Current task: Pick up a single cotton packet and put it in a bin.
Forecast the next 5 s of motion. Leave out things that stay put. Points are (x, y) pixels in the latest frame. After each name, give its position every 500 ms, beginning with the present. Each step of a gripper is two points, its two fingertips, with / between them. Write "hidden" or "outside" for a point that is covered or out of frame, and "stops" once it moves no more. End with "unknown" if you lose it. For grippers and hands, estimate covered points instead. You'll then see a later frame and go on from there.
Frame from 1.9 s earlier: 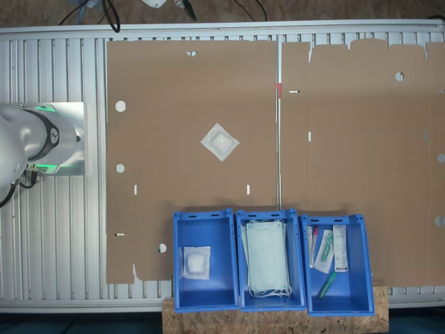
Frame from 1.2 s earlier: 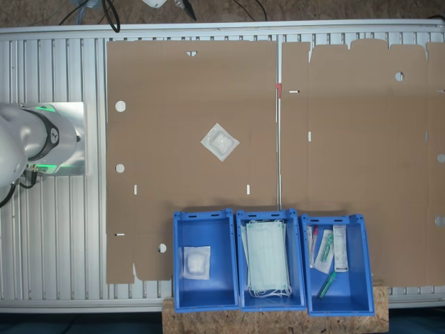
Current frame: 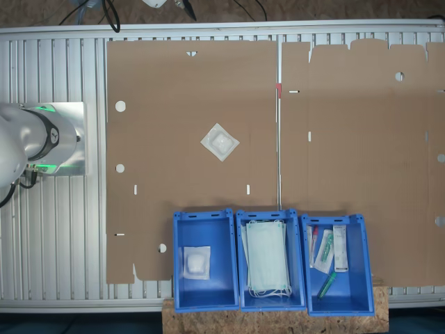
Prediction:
gripper: outside/(195, 18) outside/(195, 18) outside/(195, 18) outside/(196, 21) (243, 27)/(209, 56) (244, 72)/(212, 96) (237, 92)/(208, 116) (236, 104)/(212, 127) (242, 112)/(220, 136) (245, 122)/(224, 146) (240, 129)/(219, 151)

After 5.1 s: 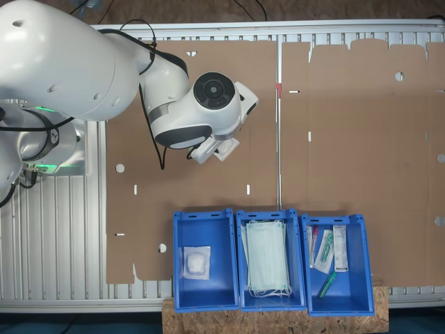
gripper: (239, 129)/(218, 151) (232, 127)/(212, 148) (232, 130)/(212, 150) (234, 131)/(214, 151) (234, 131)/(214, 152) (235, 131)/(215, 152) (235, 131)/(215, 152) (235, 131)/(215, 152) (229, 137)/(220, 146) (226, 141)/(223, 143) (227, 139)/(224, 142)

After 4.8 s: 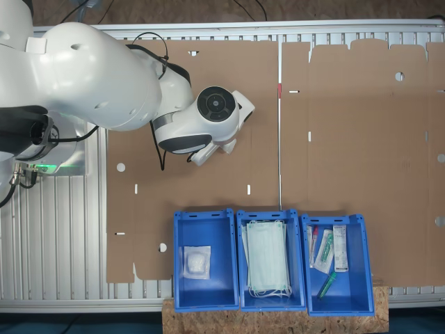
white cotton packet: (222, 138) (226, 136) (232, 135) hidden hidden hidden hidden hidden hidden hidden (207, 237)
gripper: (226, 141)/(223, 143) (232, 135)/(229, 138) (240, 133)/(236, 137) (234, 178)/(230, 181) (231, 238)/(226, 239) (221, 256)/(216, 257) (219, 261)/(214, 262) (219, 262)/(214, 264) (218, 265)/(211, 267) (222, 264)/(204, 271) (231, 261)/(196, 275)

